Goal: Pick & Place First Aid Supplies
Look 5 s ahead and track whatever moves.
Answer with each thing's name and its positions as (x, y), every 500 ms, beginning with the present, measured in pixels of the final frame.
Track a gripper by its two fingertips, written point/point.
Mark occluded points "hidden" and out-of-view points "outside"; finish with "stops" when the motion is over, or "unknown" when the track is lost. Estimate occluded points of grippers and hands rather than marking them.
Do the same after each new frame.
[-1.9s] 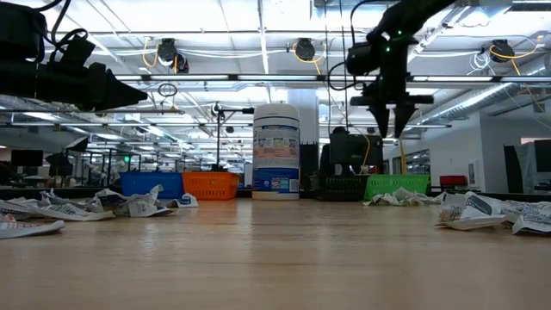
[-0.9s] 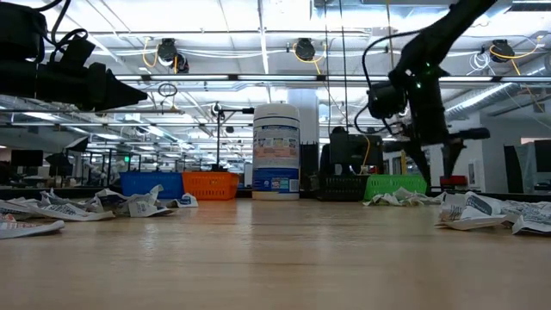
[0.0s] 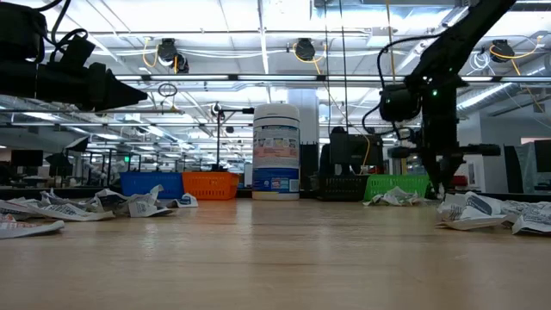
crumpled paper piece: (447, 193) (437, 151) (414, 148) (395, 146) hidden hidden hidden hidden hidden hidden hidden
robot's right gripper: (439, 193)/(439, 193) (422, 160)/(422, 160) (407, 157)/(407, 157) (379, 150)/(379, 150) (381, 160)/(385, 159) (371, 146)/(379, 145) (369, 143)/(377, 143) (382, 147)/(390, 147) (397, 147)/(401, 147) (422, 175)/(420, 173) (422, 196)/(416, 193)

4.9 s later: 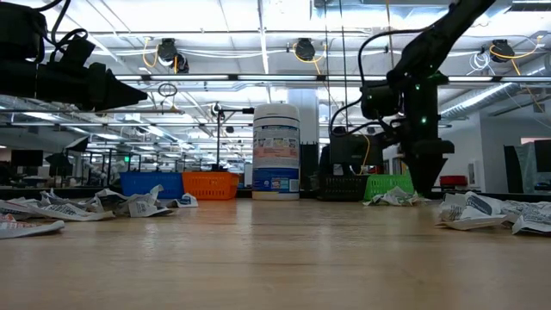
crumpled paper piece: (402, 195) (413, 174) (423, 154) (398, 151) (380, 165) hidden hidden hidden hidden hidden hidden
crumpled paper piece: (414, 200) (414, 200) (414, 200) (414, 200) (414, 200) (414, 200) (414, 200) (414, 200) (414, 200) (415, 197) (417, 182)
robot's right gripper: (423, 195)/(418, 192) (434, 201)/(434, 200) (447, 163)/(446, 163) (406, 158)/(406, 158) (389, 170)/(389, 170) (391, 177)/(390, 175) (399, 159)/(410, 156) (397, 157)/(411, 156) (405, 188)/(421, 187) (409, 202)/(421, 201) (426, 196)/(426, 196)

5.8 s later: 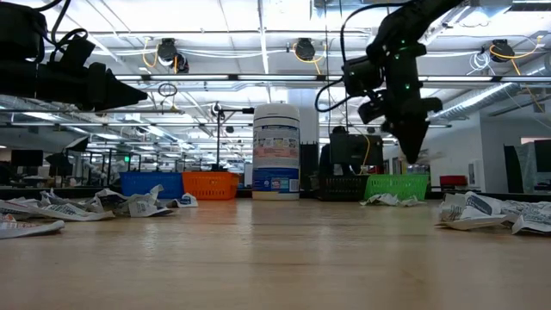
crumpled paper piece: (421, 158) (401, 163) (385, 170) (385, 177) hidden hidden hidden hidden hidden hidden hidden
crumpled paper piece: (410, 201) (410, 201) (410, 201) (410, 201) (410, 201) (410, 201) (410, 201) (411, 201) (416, 189) (410, 160) (399, 153)
robot's right gripper: (413, 162)/(413, 162) (381, 159)/(381, 159) (376, 174)/(376, 174) (378, 178)/(374, 175) (384, 161)/(380, 158) (390, 147)/(382, 147) (417, 178)/(405, 177) (416, 203)/(406, 200) (418, 203)/(418, 203) (421, 160)/(421, 160) (393, 149)/(393, 149)

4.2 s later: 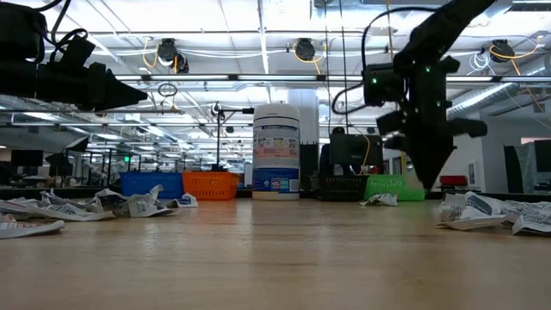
crumpled paper piece: (418, 181) (404, 146) (396, 158) (389, 171) hidden hidden hidden hidden hidden hidden hidden
crumpled paper piece: (383, 200) (383, 200) (383, 200) (383, 200) (383, 200) (383, 200) (383, 200) (383, 200) (383, 197) (382, 191) (382, 176)
crumpled paper piece: (376, 201) (376, 201) (376, 201) (376, 201) (376, 201) (376, 201) (376, 201) (376, 201) (366, 199) (355, 198) (354, 198)
robot's right gripper: (426, 186)/(426, 186) (412, 152)/(412, 152) (381, 148)/(381, 148) (384, 175)/(384, 175) (390, 176)/(387, 172) (393, 166)/(387, 164) (395, 164)/(387, 163) (394, 180)/(382, 178) (400, 202)/(388, 199) (401, 200)/(401, 200) (439, 175)/(439, 175)

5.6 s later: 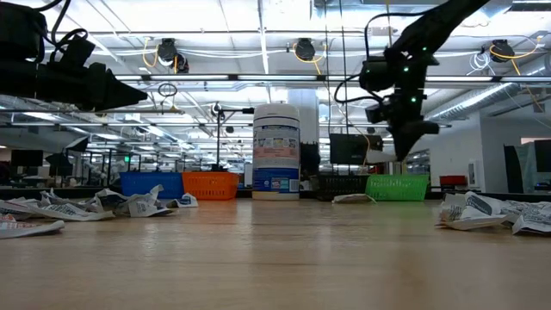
crumpled paper piece: (381, 157) (380, 166) (379, 171) hidden hidden hidden hidden hidden hidden hidden hidden
crumpled paper piece: (353, 198) (353, 198) (353, 198) (353, 198) (353, 198) (353, 198) (352, 198) (359, 189) (384, 169) (394, 159) (381, 165)
robot's right gripper: (397, 159)/(397, 159) (393, 171)/(393, 171) (395, 174)/(392, 171) (396, 157)/(393, 156) (392, 153)/(389, 153) (365, 171)/(360, 170) (362, 200)/(357, 198) (370, 199)/(369, 199) (396, 162)/(396, 162) (405, 156)/(405, 156) (387, 164)/(387, 164)

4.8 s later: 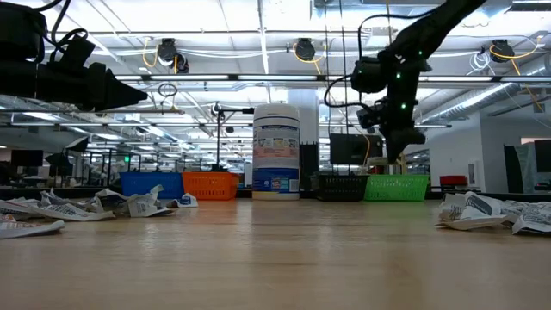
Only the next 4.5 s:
robot's right gripper: (389, 160)/(389, 160) (388, 170)/(387, 169) (397, 163)/(399, 155) (406, 153)/(419, 151) (410, 149)/(429, 149) (444, 132)/(463, 134) outside outside outside outside

